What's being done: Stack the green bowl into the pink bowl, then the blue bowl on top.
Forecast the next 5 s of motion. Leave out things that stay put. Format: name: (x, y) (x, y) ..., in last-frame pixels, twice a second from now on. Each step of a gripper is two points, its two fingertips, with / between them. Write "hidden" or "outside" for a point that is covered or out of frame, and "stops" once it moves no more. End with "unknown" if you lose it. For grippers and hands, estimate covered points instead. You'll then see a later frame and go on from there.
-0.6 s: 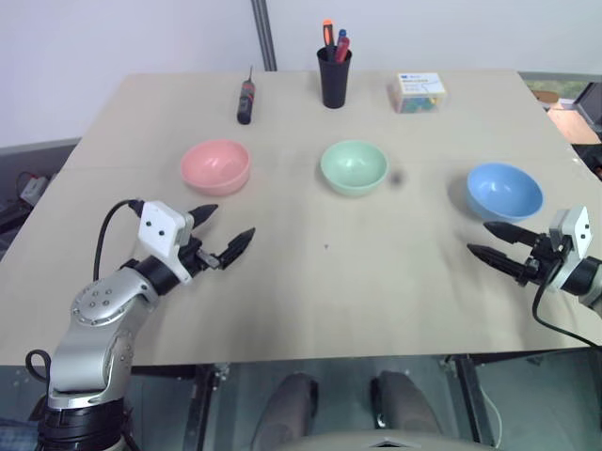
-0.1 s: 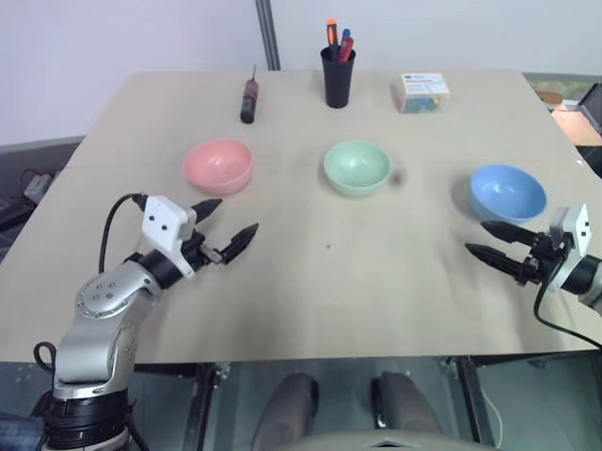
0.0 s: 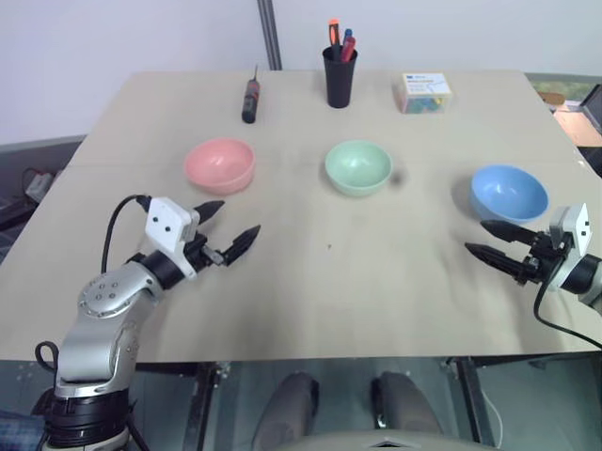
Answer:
pink bowl: (218, 166) (218, 166) (218, 166) (218, 166) (220, 166) (244, 173) (316, 217) (319, 236) stops
left gripper: (225, 201)/(261, 225) (215, 190)/(252, 213) (206, 179)/(244, 201) (210, 174)/(245, 196) (227, 176)/(255, 196) (261, 188)/(270, 196) (323, 233)/(330, 251) (330, 222)/(332, 264) (283, 185)/(300, 223) (219, 174)/(243, 206) (203, 191)/(229, 223)
right gripper: (480, 223)/(465, 243) (474, 213)/(457, 240) (468, 204)/(450, 236) (451, 184)/(431, 224) (450, 179)/(426, 219) (454, 174)/(429, 215) (457, 168)/(431, 209) (457, 167)/(430, 207) (451, 157)/(425, 196) (404, 147)/(382, 182) (362, 161)/(345, 193)

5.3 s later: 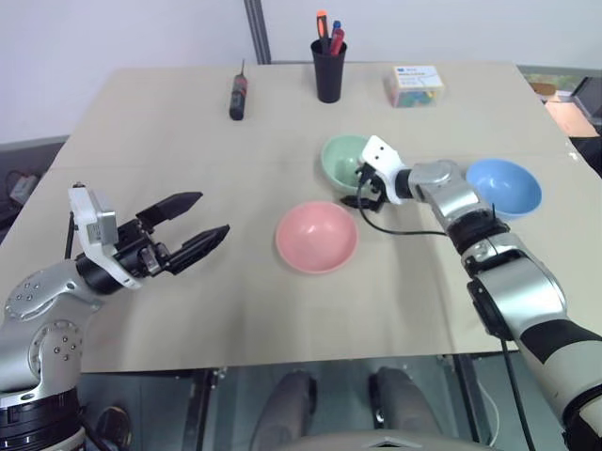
green bowl: (354, 163) (355, 156) (343, 176) (321, 210) (311, 231) stops
blue bowl: (503, 190) (496, 186) (497, 186) (500, 187) (500, 187) (500, 187) (500, 185) (500, 184) (466, 174) (367, 160) (319, 181)
left gripper: (202, 194)/(229, 225) (204, 190)/(230, 223) (208, 187)/(233, 218) (217, 183)/(240, 215) (220, 182)/(242, 214) (255, 169)/(271, 208) (267, 164)/(281, 206) (280, 160)/(291, 204) (273, 164)/(285, 208) (247, 184)/(258, 226) (238, 186)/(249, 228)
right gripper: (357, 172)/(340, 200) (349, 172)/(339, 185) (345, 198)/(338, 211) (328, 240)/(328, 254) (316, 207)/(329, 258) (427, 165)/(405, 205) (452, 176)/(436, 203) (478, 186)/(466, 201) (450, 188)/(437, 199) (366, 180)/(347, 198) (316, 188)/(304, 216)

